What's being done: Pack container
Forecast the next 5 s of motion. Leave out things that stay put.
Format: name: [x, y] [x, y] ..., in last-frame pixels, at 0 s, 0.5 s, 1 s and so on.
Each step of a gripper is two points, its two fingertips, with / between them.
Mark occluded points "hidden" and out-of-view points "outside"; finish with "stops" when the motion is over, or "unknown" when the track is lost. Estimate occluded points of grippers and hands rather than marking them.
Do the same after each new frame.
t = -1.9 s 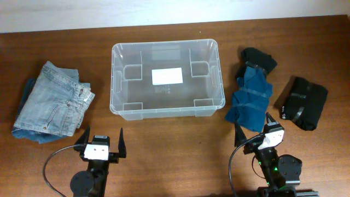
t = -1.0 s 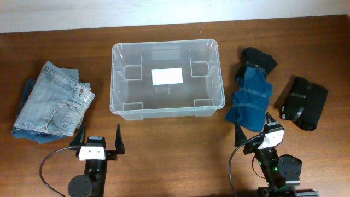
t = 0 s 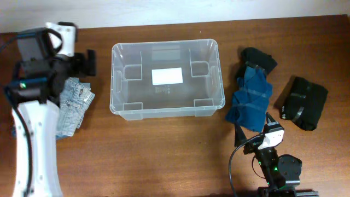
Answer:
light blue folded jeans: [55, 100] [55, 100] [55, 100] [57, 99] [62, 88] [78, 59] [123, 64] [147, 73] [159, 84] [157, 86] [157, 88]
robot's left gripper: [58, 54]/[91, 55] [12, 83]/[40, 73] [28, 99]/[49, 90] [42, 95]/[45, 93] [49, 80]/[51, 79] [74, 33]/[77, 34] [121, 47]/[123, 49] [152, 59]/[153, 61] [165, 70]/[166, 72] [163, 74]/[165, 75] [164, 77]/[165, 78]

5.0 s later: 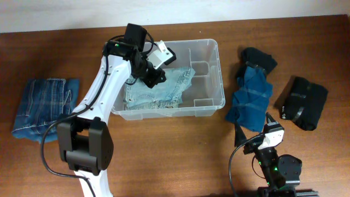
light blue folded jeans: [157, 88] [155, 84] [153, 83] stops
dark blue folded jeans: [46, 109] [46, 109] [46, 109] [46, 109] [46, 109] [46, 109] [46, 109] [48, 107] [71, 83] [80, 44] [129, 47]
robot's left gripper: [164, 77]/[165, 78] [154, 62]/[159, 67] [140, 47]/[149, 55] [92, 50]/[112, 54] outside/[22, 68] [9, 109]/[27, 93] [16, 111]/[36, 101] [34, 103]/[36, 102] [55, 76]/[56, 74] [67, 30]/[70, 30] [125, 32]/[129, 36]

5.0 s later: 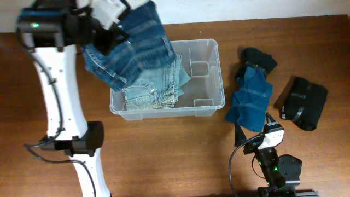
dark blue folded jeans: [129, 47] [142, 70] [158, 80] [157, 84] [156, 84] stops
robot's left gripper: [125, 32]/[129, 36] [146, 52]/[148, 57] [163, 63]/[165, 67] [161, 70]/[163, 74] [158, 68]/[160, 73] [152, 55]/[158, 68] [152, 56]/[154, 59] [150, 65]/[150, 65] [147, 67]/[147, 67] [146, 26]/[165, 50] [107, 15]/[134, 33]
robot's right gripper: [236, 121]/[264, 116] [236, 121]/[264, 116] [236, 121]/[264, 116] [236, 121]/[264, 116] [236, 121]/[264, 116] [236, 121]/[264, 116] [236, 121]/[264, 116] [236, 121]/[264, 116] [236, 121]/[264, 116] [236, 121]/[264, 115] [243, 101]/[274, 99]

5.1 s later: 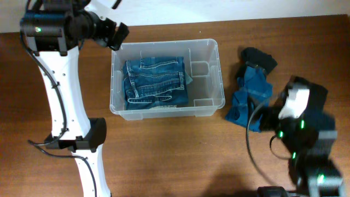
blue taped cloth bundle: [250, 100] [250, 100] [250, 100] [250, 100] [250, 100] [245, 93] [225, 63] [213, 59] [205, 73] [200, 82] [200, 82]
robot's right gripper: [245, 92]/[277, 93] [255, 93]/[281, 99] [250, 107]/[263, 112] [254, 107]/[269, 113] [253, 114]/[268, 119] [260, 118]/[260, 119] [249, 59]/[250, 59] [210, 74]/[211, 74] [206, 80]/[211, 79] [203, 70]/[210, 69] [200, 89]/[201, 88]

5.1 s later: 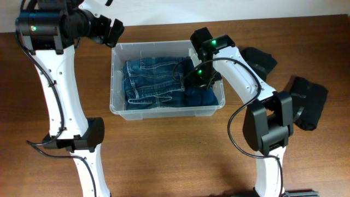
large black taped cloth bundle: [305, 103] [305, 103] [305, 103] [305, 103] [305, 103] [275, 86] [239, 65] [202, 44] [199, 67] [198, 72] [198, 72]
robot's left gripper: [94, 13]/[123, 29] [94, 13]/[123, 28] [94, 13]/[123, 28] [94, 13]/[123, 28] [94, 13]/[123, 28] [83, 10]/[114, 25] [61, 14]/[94, 21] [65, 25]/[97, 27] [70, 29]/[100, 32] stops
robot's right gripper: [200, 89]/[202, 88] [206, 59]/[223, 56] [298, 75]/[320, 84] [318, 102]/[335, 118] [316, 108]/[331, 123] [312, 108]/[312, 108] [292, 62]/[292, 62] [207, 47]/[207, 47] [196, 77]/[209, 78] [220, 48]/[248, 48] [269, 72]/[290, 84]

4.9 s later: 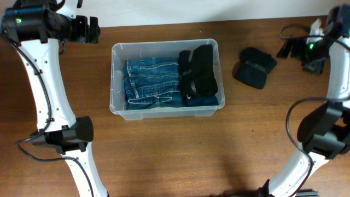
small black taped cloth bundle: [256, 67] [256, 67] [249, 59] [211, 31] [164, 76] [166, 77] stops
robot's right gripper: [278, 60]/[302, 72] [253, 79]/[267, 85] [254, 64]/[254, 64] [209, 42]/[209, 42] [168, 85]/[169, 84] [175, 54]/[198, 44] [234, 33]/[262, 38] [284, 28]/[329, 22] [248, 84]/[286, 68] [233, 118]/[262, 105] [246, 120]/[276, 116]

